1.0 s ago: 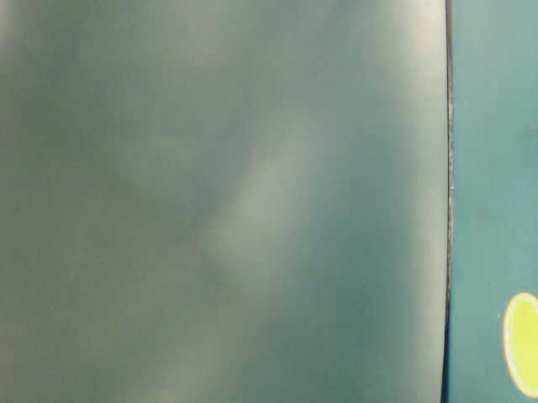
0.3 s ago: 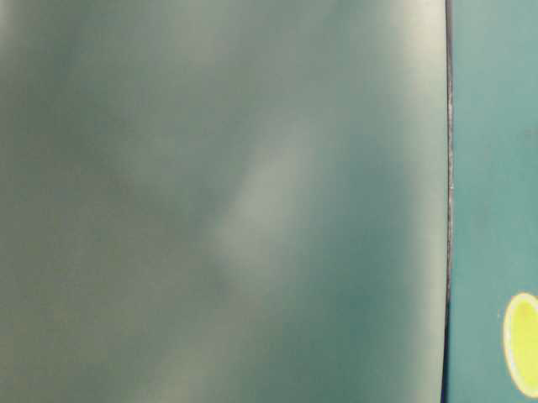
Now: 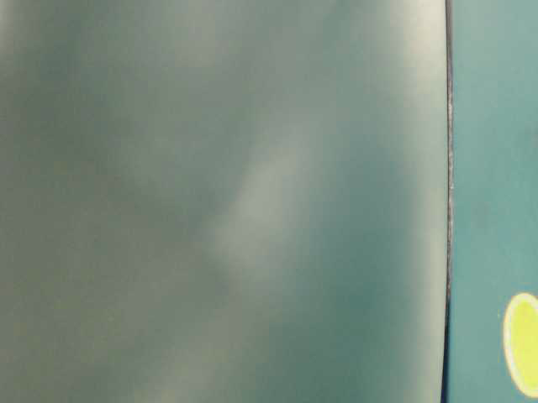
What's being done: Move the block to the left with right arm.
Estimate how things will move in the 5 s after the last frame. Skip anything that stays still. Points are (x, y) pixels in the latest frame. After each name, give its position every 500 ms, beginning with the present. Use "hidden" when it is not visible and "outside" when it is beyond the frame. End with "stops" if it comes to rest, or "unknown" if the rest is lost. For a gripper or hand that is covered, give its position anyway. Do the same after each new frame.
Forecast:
orange block: hidden hidden hidden hidden hidden hidden (319, 206) (324, 317) hidden hidden hidden

